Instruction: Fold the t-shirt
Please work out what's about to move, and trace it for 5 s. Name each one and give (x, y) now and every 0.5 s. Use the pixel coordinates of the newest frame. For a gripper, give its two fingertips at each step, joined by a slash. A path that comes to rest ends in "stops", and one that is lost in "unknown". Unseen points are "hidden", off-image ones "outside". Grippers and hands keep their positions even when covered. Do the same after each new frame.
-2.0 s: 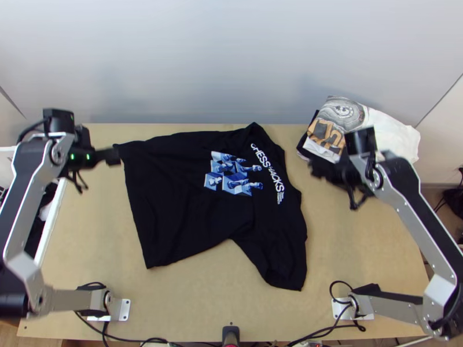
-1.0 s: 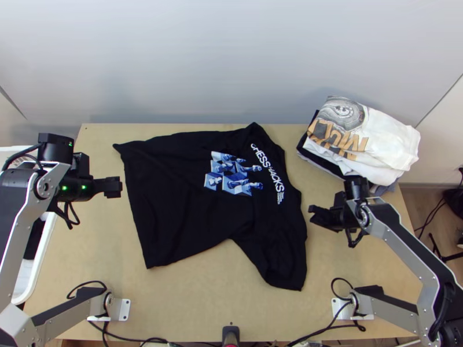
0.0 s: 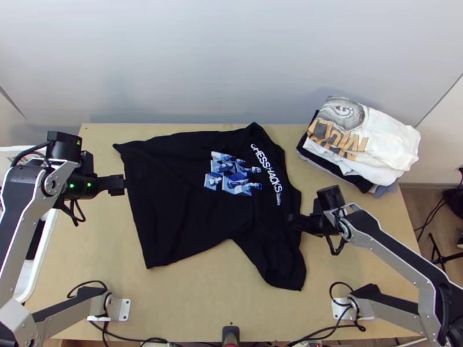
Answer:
black printed t-shirt: (216, 200) (216, 200) (216, 200) (216, 200) (216, 200) (216, 200) (216, 200) (216, 200) (214, 188) (211, 170) (207, 135)
robot's left gripper: (94, 191)/(123, 188) (94, 192)/(123, 189) (94, 192)/(123, 189) (93, 192)/(122, 189) (92, 219)/(121, 219) (111, 254)/(133, 265) (132, 267)/(150, 279) (148, 266)/(158, 274) (155, 261)/(155, 261) (135, 193)/(135, 193) (84, 123)/(84, 123)
robot's right gripper: (290, 225)/(299, 228) (292, 230)/(302, 233) (294, 233)/(303, 236) (296, 232)/(305, 234) (299, 229)/(299, 229) (299, 228)/(299, 228) (300, 227)/(300, 227) (301, 228)/(301, 228) (301, 227)/(302, 228) (316, 173)/(316, 173) (326, 107)/(326, 107)

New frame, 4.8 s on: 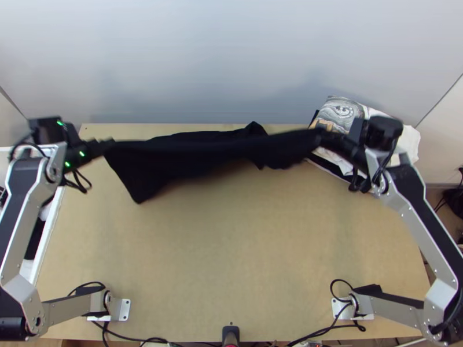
black printed t-shirt: (205, 155) (209, 106) (217, 64) (230, 147) (220, 247) (224, 260) (221, 245) (216, 227) (213, 218) stops
robot's left gripper: (103, 148)/(103, 148) (54, 78)/(54, 78) outside outside (41, 165)/(41, 165) (109, 190)/(109, 190) (115, 161)/(115, 161) (116, 148)/(116, 148) (120, 145)/(120, 145) (122, 156)/(122, 156) (117, 167)/(117, 167)
robot's right gripper: (323, 131)/(323, 131) (332, 62)/(333, 62) outside outside (394, 160)/(395, 160) (306, 185)/(306, 185) (295, 158)/(295, 158) (290, 143)/(290, 143) (288, 135)/(288, 135) (288, 144)/(288, 144) (288, 159)/(288, 159)

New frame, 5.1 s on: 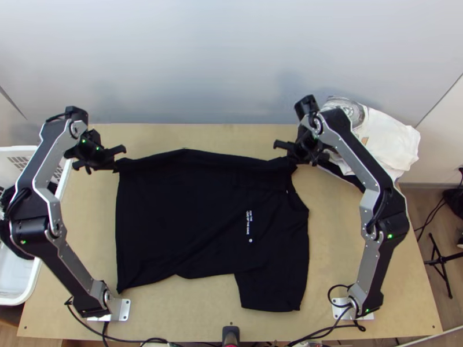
black printed t-shirt: (213, 222) (213, 228) stops
robot's left gripper: (115, 170)/(115, 170) (109, 185)/(109, 185) (113, 198)/(113, 198) (108, 214)/(126, 211) (98, 213)/(121, 212) (100, 222)/(124, 221) (100, 225)/(125, 224) (99, 230)/(124, 229) (101, 259)/(123, 267) (106, 280)/(128, 289) (115, 282)/(132, 289)
robot's right gripper: (290, 163)/(290, 164) (295, 176)/(295, 176) (295, 186)/(296, 186) (298, 193)/(308, 194) (301, 213)/(326, 220) (300, 266)/(324, 271) (299, 279)/(311, 280) (301, 280)/(307, 280) (303, 279)/(303, 279) (302, 277)/(302, 276) (301, 272)/(301, 272)

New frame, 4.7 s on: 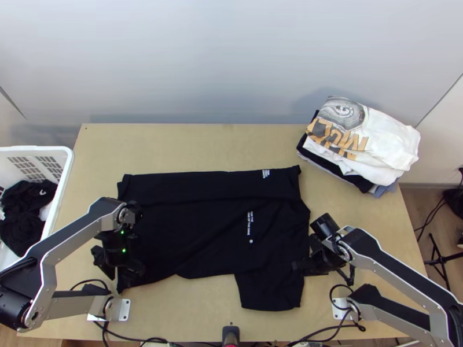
black printed t-shirt: (213, 231) (213, 231) (214, 230) (214, 230) (215, 229) (216, 226) (217, 220) (216, 208) (214, 203) (212, 199) (210, 196)
robot's left gripper: (112, 281)/(130, 289) (109, 282)/(127, 291) (117, 283)/(124, 288) (122, 284)/(123, 285) (122, 264)/(122, 264) (124, 251)/(124, 251) (123, 241)/(123, 241) (118, 230)/(118, 230) (119, 200)/(119, 200) (120, 187)/(120, 187) (113, 186)/(122, 182)
robot's right gripper: (301, 275)/(301, 275) (301, 270)/(301, 270) (303, 265)/(303, 265) (305, 262)/(305, 262) (305, 254)/(305, 253) (308, 243)/(308, 243) (312, 236)/(312, 236) (314, 210)/(314, 211) (305, 185)/(305, 185) (298, 166)/(298, 166) (291, 152)/(302, 154)

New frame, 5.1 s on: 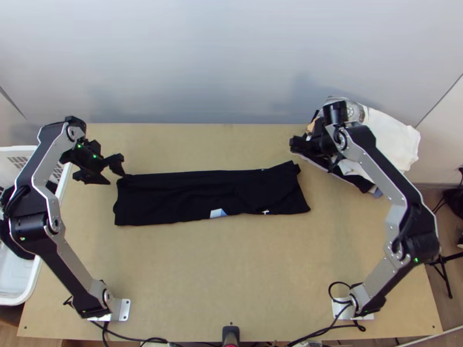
black printed t-shirt: (210, 195) (210, 195) (210, 195) (210, 195) (210, 195) (192, 192) (168, 188) (189, 185) (202, 187) (206, 189) (207, 190)
robot's left gripper: (109, 185)/(125, 177) (98, 182)/(112, 169) (108, 197)/(118, 186) (113, 201)/(126, 193) (132, 204)/(145, 198) (127, 191)/(127, 191) (88, 176)/(89, 175) (167, 167)/(168, 167) (211, 177)/(213, 176) (226, 176)/(246, 174) (199, 154)/(220, 153)
robot's right gripper: (290, 148)/(308, 151) (313, 142)/(338, 151) (324, 161)/(347, 174) (327, 163)/(351, 177) (330, 161)/(353, 175) (332, 163)/(355, 177) (329, 167)/(353, 180) (327, 167)/(350, 180) (328, 167)/(350, 181) (322, 169)/(343, 183) (276, 177)/(293, 190)

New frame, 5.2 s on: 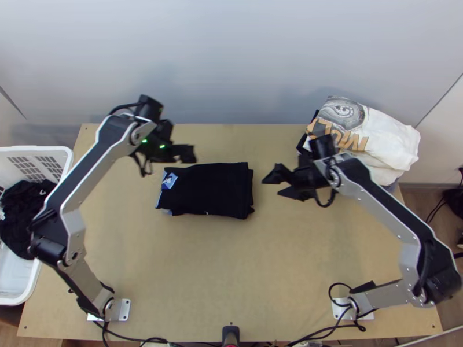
black printed t-shirt: (207, 190) (207, 190) (207, 190) (207, 190) (204, 188) (221, 166) (266, 114) (324, 60) (347, 75) (360, 90) (362, 110)
robot's left gripper: (174, 163)/(196, 163) (152, 183)/(175, 184) (148, 185)/(171, 186) (141, 183)/(165, 184) (133, 181)/(157, 181) (129, 182)/(153, 182) (125, 182)/(149, 182) (125, 183)/(149, 183) (125, 182)/(149, 182) stops
robot's right gripper: (260, 182)/(278, 194) (248, 188)/(266, 196) (238, 186)/(257, 192) (229, 186)/(247, 192) (216, 184)/(227, 191) (225, 160)/(227, 162) (261, 94)/(262, 97) (337, 37)/(336, 40) (358, 55)/(357, 58) (371, 71)/(370, 74) (378, 99)/(378, 101)

